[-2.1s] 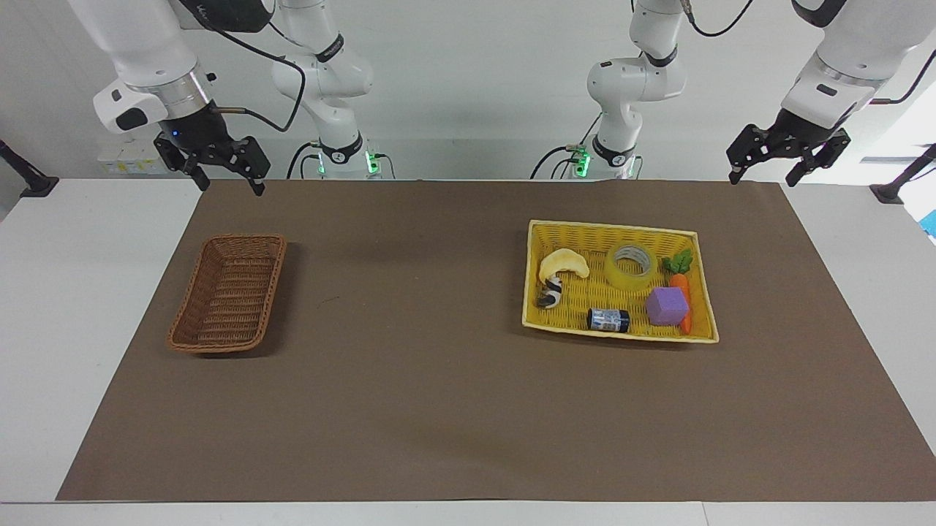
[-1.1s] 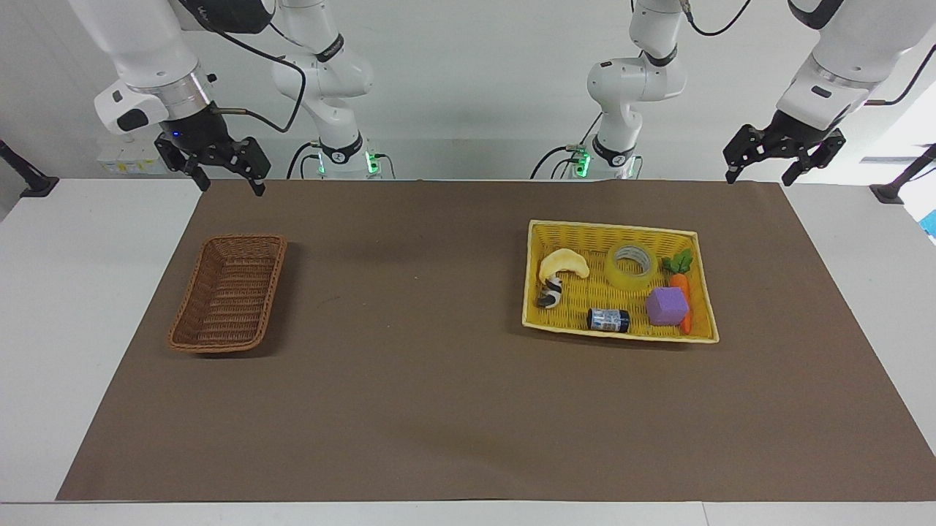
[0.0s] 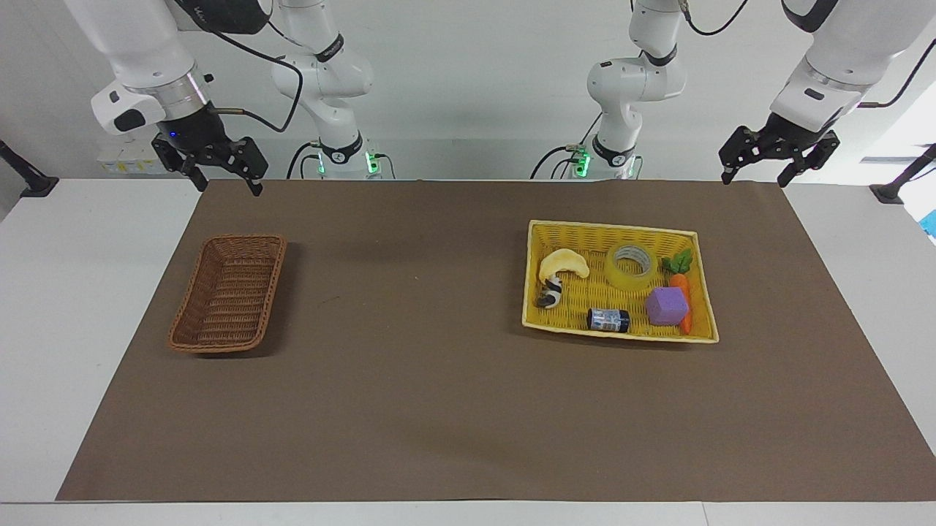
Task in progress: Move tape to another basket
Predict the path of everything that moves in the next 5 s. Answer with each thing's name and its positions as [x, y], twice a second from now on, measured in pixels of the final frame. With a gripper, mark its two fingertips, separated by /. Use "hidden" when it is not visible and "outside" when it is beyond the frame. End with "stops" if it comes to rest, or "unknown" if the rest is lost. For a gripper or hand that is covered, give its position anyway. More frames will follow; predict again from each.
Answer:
yellow tape roll: [630, 266] [630, 266] [630, 266] [630, 266] [630, 266] [628, 267] [647, 251] [676, 219] [629, 210] [558, 199] [496, 192]
robot's left gripper: [729, 181]/[782, 183] [717, 198]/[767, 200] [696, 226]/[743, 228] [670, 249]/[712, 252] [634, 267]/[669, 271] [642, 276]/[651, 277] [664, 259]/[674, 261] [697, 228]/[708, 229] [669, 217]/[680, 217] [574, 210]/[584, 210] [508, 196]/[519, 198]

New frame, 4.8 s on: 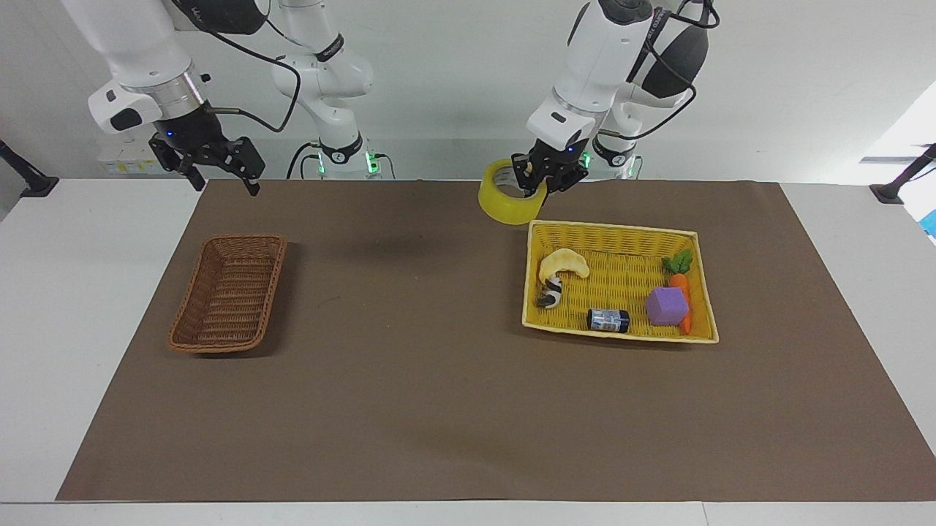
yellow tape roll: [512, 191] [470, 192] [432, 197] [412, 196] [407, 193] [406, 193] [403, 195] [335, 218] [253, 254] [225, 280] [226, 289]
robot's left gripper: [527, 202]/[538, 203] [482, 192]/[492, 195] [442, 220]/[451, 223] [421, 208]/[430, 211] [418, 206]/[428, 209] [418, 207]/[428, 210] [417, 209]/[426, 212] [409, 199]/[432, 208] [434, 190]/[471, 200] [521, 212]/[559, 211] [649, 231]/[692, 229]
robot's right gripper: [203, 187]/[254, 191] [253, 193]/[305, 190] [326, 190]/[373, 175] [351, 223]/[395, 201] [357, 220]/[397, 192] [366, 213]/[404, 184] [377, 206]/[399, 190] [303, 230]/[328, 218] [218, 247]/[243, 238] [195, 292]/[218, 283] [190, 296]/[212, 288]

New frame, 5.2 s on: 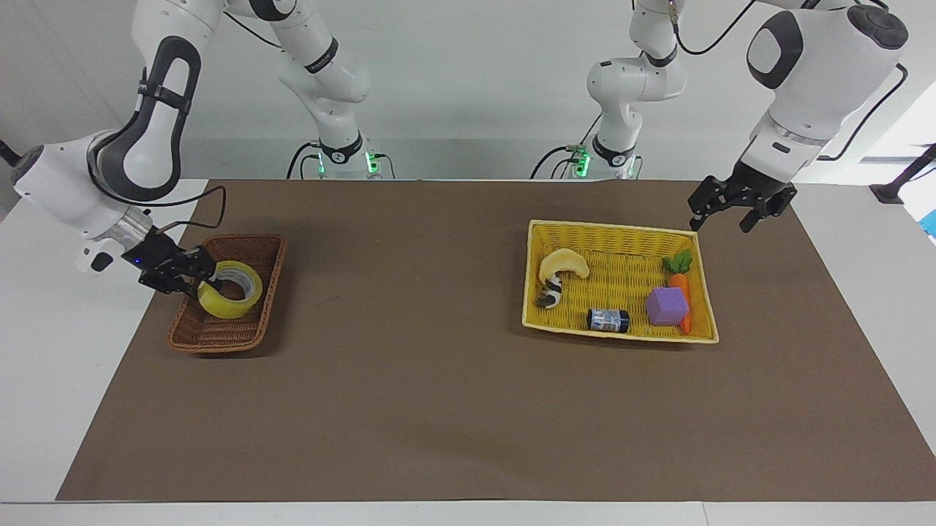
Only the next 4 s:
robot's left gripper: [696, 227]/[743, 229] [723, 213]/[775, 214] stops
robot's right gripper: [199, 296]/[219, 288] [206, 299]/[224, 288] [188, 308]/[221, 291] [170, 301]/[217, 295] [216, 241]/[263, 246] [221, 187]/[270, 193] [221, 176]/[269, 183] [202, 163]/[254, 169] [208, 163]/[259, 169]

